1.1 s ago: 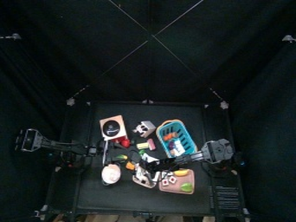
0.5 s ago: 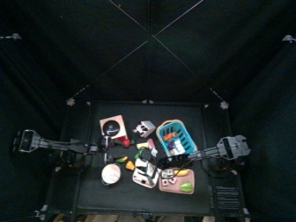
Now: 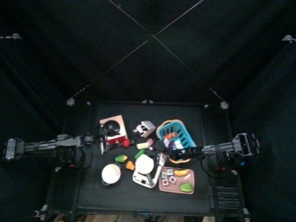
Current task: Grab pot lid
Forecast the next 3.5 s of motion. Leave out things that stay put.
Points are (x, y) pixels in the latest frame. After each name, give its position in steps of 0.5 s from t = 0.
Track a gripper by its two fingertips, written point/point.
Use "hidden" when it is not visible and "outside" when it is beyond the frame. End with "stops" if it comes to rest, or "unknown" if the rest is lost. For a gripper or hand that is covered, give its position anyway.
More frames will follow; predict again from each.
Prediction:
robot's left gripper: (120, 134)/(122, 145) (113, 128)/(117, 138) (107, 122)/(113, 131) (108, 123)/(114, 131) stops
robot's right gripper: (147, 157)/(150, 146) (153, 153)/(156, 142) stops

